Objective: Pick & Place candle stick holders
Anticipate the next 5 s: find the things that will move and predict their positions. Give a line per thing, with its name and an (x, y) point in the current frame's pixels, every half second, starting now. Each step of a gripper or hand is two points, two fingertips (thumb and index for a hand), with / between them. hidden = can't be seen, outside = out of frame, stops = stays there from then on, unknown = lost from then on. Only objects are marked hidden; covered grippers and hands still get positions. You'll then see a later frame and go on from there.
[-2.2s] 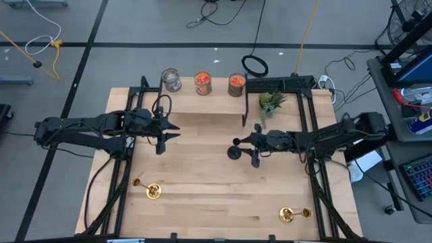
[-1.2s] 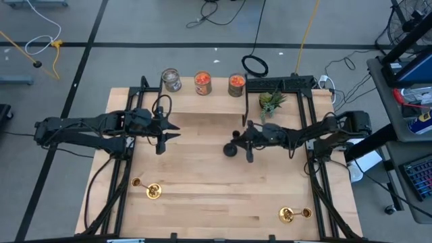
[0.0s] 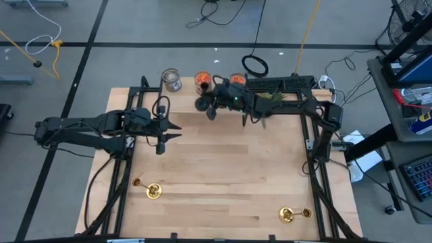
gold candlestick holder: (148, 188) (148, 188) (148, 188) (148, 188) (148, 188) (148, 188) (148, 188) (148, 188) (148, 188) (150, 187) (158, 180)
robot's left gripper: (181, 129)/(181, 134) (181, 129)/(181, 135) (172, 129)/(172, 135) (161, 152)/(159, 157) (153, 164)/(148, 168) (147, 170)/(141, 173) (143, 181)/(138, 183) (145, 183)/(140, 186) (145, 187)/(140, 190) (151, 182)/(146, 186) (152, 183)/(151, 184)
robot's right gripper: (202, 94)/(202, 93) (201, 93)/(202, 90) (206, 96)/(208, 91) (211, 115)/(213, 109) stops

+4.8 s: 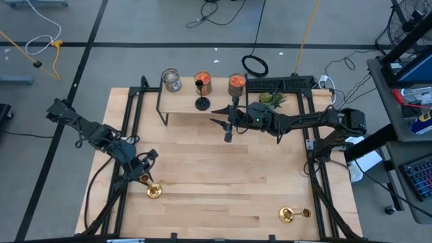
gold candlestick holder: (151, 186) (169, 169) (181, 141) (174, 111) (166, 98) (168, 94) stops
robot's left gripper: (153, 182)/(149, 185) (160, 179)/(159, 181) (177, 138)/(177, 140) (166, 96)/(166, 97) (163, 87)/(164, 88) (165, 81)/(166, 82) (169, 82)/(171, 84) stops

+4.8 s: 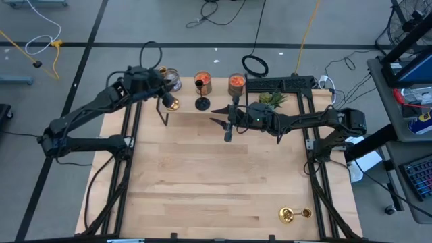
robot's left gripper: (171, 81)/(175, 85) (167, 83)/(171, 88) (161, 95)/(165, 100) (164, 109)/(166, 114) (170, 113)/(173, 119) stops
robot's right gripper: (210, 117)/(211, 111) (210, 118)/(211, 112) (212, 131)/(213, 125) (240, 161)/(239, 154) (274, 184)/(270, 179) (282, 184)/(277, 179) (281, 184)/(276, 180) (301, 198)/(294, 195) (305, 207)/(298, 204) (305, 212)/(298, 209) (300, 219)/(293, 215)

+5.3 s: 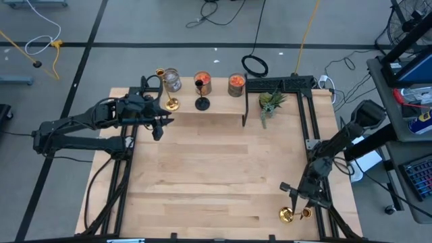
gold candlestick holder: (294, 215) (292, 213) (291, 213) (291, 213) (291, 213) (291, 213) (290, 213) (276, 193) (259, 165) (241, 121) (238, 98)
robot's right gripper: (300, 220)/(293, 217) (294, 217)/(288, 213) (295, 217)/(288, 213) (294, 217)/(288, 213) (294, 217)/(288, 213) (295, 217)/(289, 213) (294, 217)/(288, 213) (288, 214)/(288, 214) (259, 165)/(259, 165) (237, 111)/(237, 110) (236, 84)/(237, 84)

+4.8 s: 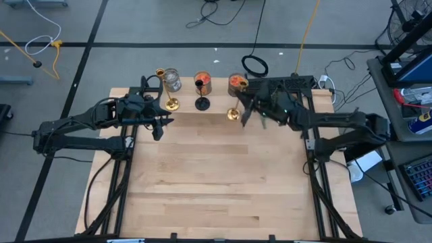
gold candlestick holder: (237, 103) (240, 92) stops
robot's left gripper: (172, 113)/(174, 119) (172, 113)/(174, 119) (172, 113)/(174, 119) (170, 117)/(171, 122) (151, 112)/(153, 119) (146, 113)/(147, 119) (163, 118)/(165, 123) stops
robot's right gripper: (235, 91)/(235, 90) (238, 79)/(238, 79) (237, 81)/(239, 78) (237, 90)/(241, 86) (240, 104)/(244, 99) (254, 127)/(256, 121) (266, 134)/(267, 128) (269, 137)/(269, 131) (267, 141)/(268, 136) stops

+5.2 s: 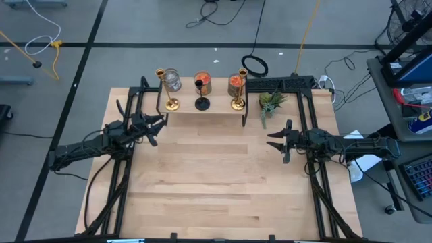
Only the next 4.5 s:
hand on the left: outside outside outside outside outside (28, 18)/(25, 22) (11, 56)/(7, 60) outside outside outside
hand on the right: outside outside outside outside outside outside (80, 55)/(86, 57) (51, 115)/(57, 117) outside outside

